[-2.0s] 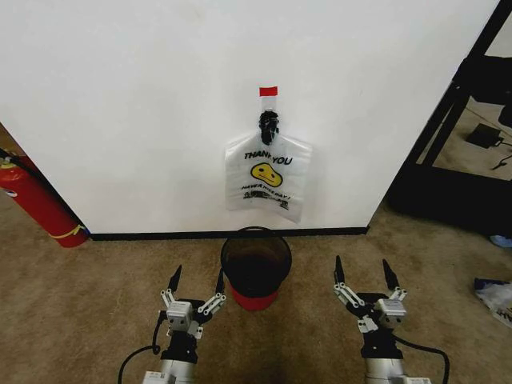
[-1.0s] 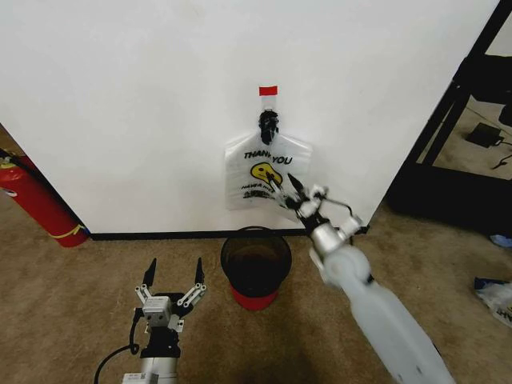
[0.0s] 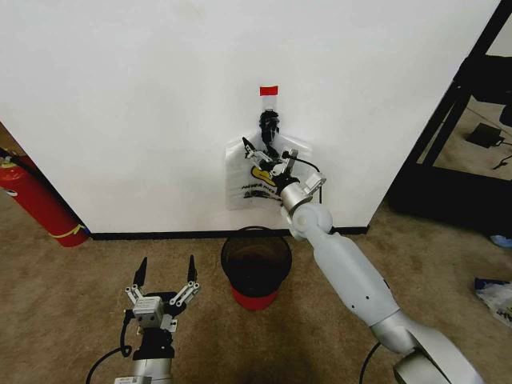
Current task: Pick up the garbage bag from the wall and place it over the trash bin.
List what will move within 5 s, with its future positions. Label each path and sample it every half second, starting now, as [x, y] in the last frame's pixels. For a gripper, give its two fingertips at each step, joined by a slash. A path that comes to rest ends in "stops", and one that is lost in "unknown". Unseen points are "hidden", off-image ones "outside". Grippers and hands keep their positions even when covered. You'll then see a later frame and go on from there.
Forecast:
clear plastic bag with smiley print and blue handles: [267, 173] [267, 173] [267, 173] [267, 173] [267, 171] [267, 170] [269, 172] [279, 186] [276, 189] [277, 195] [275, 197]
robot's left gripper: [147, 259]/[190, 257] [148, 259]/[190, 256] [148, 259]/[190, 256] [146, 257]/[189, 254] [146, 256]/[189, 253] [149, 256]/[192, 253] [150, 256]/[193, 253] [154, 256]/[197, 254] [158, 256]/[200, 255] stops
robot's right gripper: [266, 142]/[247, 137] [271, 136]/[254, 132] [267, 134]/[261, 132] [264, 135]/[264, 135] [263, 152]/[263, 152] [266, 181]/[266, 181] [270, 196]/[270, 196] [274, 219]/[274, 219] [273, 237]/[273, 237] [271, 258]/[271, 258] [271, 265]/[270, 265]

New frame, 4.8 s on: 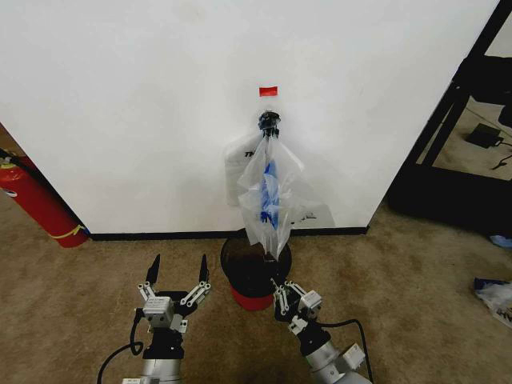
clear plastic bag with smiley print and blue handles: [278, 199] [271, 192] [272, 185] [273, 178] [273, 177] [274, 176] [275, 176] [276, 176] [277, 176] [280, 180] [282, 184]
robot's left gripper: [160, 257]/[202, 256] [162, 251]/[204, 251] [189, 207]/[227, 219] [246, 162]/[277, 186] [272, 172]/[285, 190] [261, 180]/[274, 200] [259, 188]/[265, 196] [257, 190]/[257, 190] [267, 166]/[267, 166] [277, 174]/[277, 174] [279, 182]/[279, 182]
robot's right gripper: [270, 266]/[270, 266] [277, 245]/[277, 245] [287, 217]/[287, 217] [288, 218]/[288, 218] [297, 218]/[297, 218] [299, 216]/[299, 216] [298, 214]/[298, 214] [299, 214]/[299, 214] [310, 213]/[310, 213] [317, 220]/[310, 221] [359, 207]/[329, 216]

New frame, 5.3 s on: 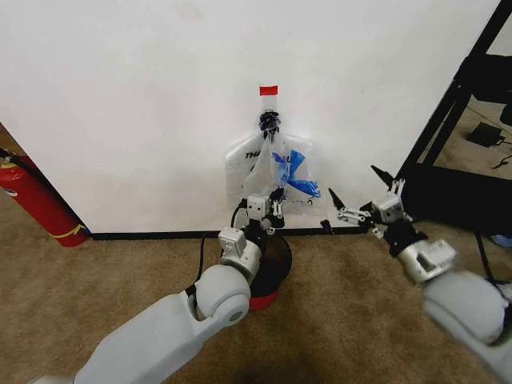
clear plastic bag with smiley print and blue handles: [282, 186] [281, 186] [276, 185] [271, 188] [276, 186] [283, 183] [280, 184] [274, 195] [276, 202] [283, 199] [279, 203]
robot's left gripper: [280, 188]/[280, 188] [278, 188]/[278, 188] [279, 186]/[279, 186] [278, 189]/[278, 189] [277, 189]/[277, 189] [270, 189]/[270, 189] [264, 190]/[264, 190] [255, 203]/[255, 203] [254, 206]/[254, 206] [271, 186]/[271, 186] [264, 193]/[265, 193]
robot's right gripper: [370, 169]/[333, 189] [333, 165]/[310, 194] [306, 164]/[291, 193] [295, 168]/[285, 193] [300, 175]/[295, 183] [325, 172]/[324, 172] [331, 177]/[330, 177] [322, 202]/[322, 202] [324, 199]/[324, 199] [334, 167]/[334, 167] [320, 172]/[320, 172]

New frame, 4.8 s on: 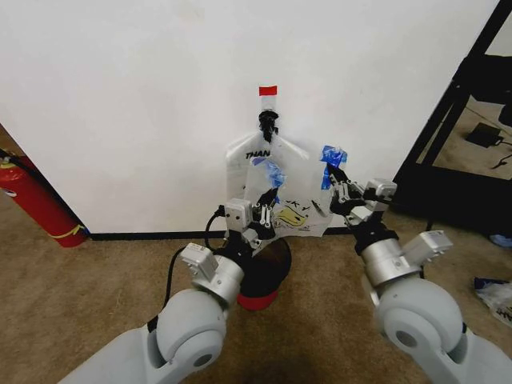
clear plastic bag with smiley print and blue handles: [289, 199] [265, 208] [246, 216] [250, 220] [242, 236] [254, 236] [254, 237] [255, 239] [257, 244] [258, 253] [260, 261]
robot's left gripper: [273, 190]/[273, 190] [243, 197]/[243, 197] [236, 218]/[236, 218] [233, 218]/[233, 218] [230, 228]/[230, 228] [246, 234]/[246, 234] [246, 234]/[246, 234] [249, 235]/[249, 235] [248, 239]/[248, 239] [241, 263]/[241, 263] [234, 270]/[234, 270]
robot's right gripper: [332, 165]/[332, 165] [299, 178]/[299, 178] [287, 187]/[287, 187] [289, 180]/[289, 180] [267, 207]/[267, 207] [284, 212]/[284, 212] [284, 213]/[284, 213] [282, 220]/[282, 220] [282, 231]/[282, 231] [298, 265]/[298, 265] [317, 268]/[317, 268]

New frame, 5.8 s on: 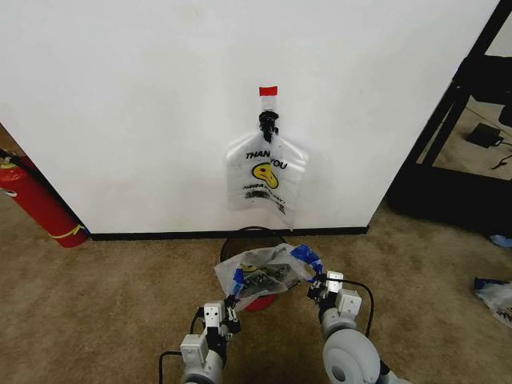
robot's left gripper: [233, 295]/[233, 295] [231, 300]/[231, 300] [233, 297]/[233, 297] [234, 296]/[234, 296] [234, 294]/[238, 294] [227, 296]/[247, 298] [219, 302]/[253, 308] [217, 258]/[252, 265] [222, 224]/[251, 232] [243, 228]/[266, 240] [229, 224]/[249, 236]
robot's right gripper: [318, 274]/[318, 274] [315, 270]/[315, 270] [316, 268]/[316, 268] [313, 263]/[313, 263] [312, 261]/[312, 261] [322, 263]/[311, 261] [336, 269]/[307, 267] [348, 247]/[314, 251] [375, 246]/[335, 252] [405, 247]/[359, 251] [408, 241]/[359, 246]

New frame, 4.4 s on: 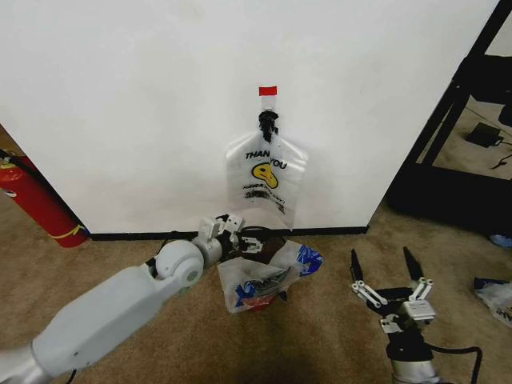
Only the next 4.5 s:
clear plastic bag with smiley print and blue handles: [266, 276] [266, 276] [266, 276] [266, 276] [268, 277] [265, 275] [260, 265] [258, 260] [254, 255] [255, 264]
black mesh trash bin with red base: [256, 268] [256, 268] [256, 268] [256, 268] [257, 268] [254, 266] [246, 256] [240, 257] [234, 260] [238, 269]
robot's left gripper: [239, 224]/[263, 235] [230, 223]/[251, 235] [228, 232]/[246, 241] [232, 239]/[240, 242] [238, 242]/[238, 242] [234, 239]/[234, 239] [217, 237]/[218, 237] [206, 251]/[206, 251] [204, 261]/[204, 261] [207, 269]/[207, 269]
robot's right gripper: [400, 251]/[356, 255] [410, 240]/[361, 246] [408, 243]/[359, 248] [404, 244]/[356, 250] [401, 246]/[354, 251] [398, 248]/[352, 253] [399, 247]/[354, 250] [399, 249]/[354, 251] [392, 252]/[349, 254] [390, 255]/[346, 257]

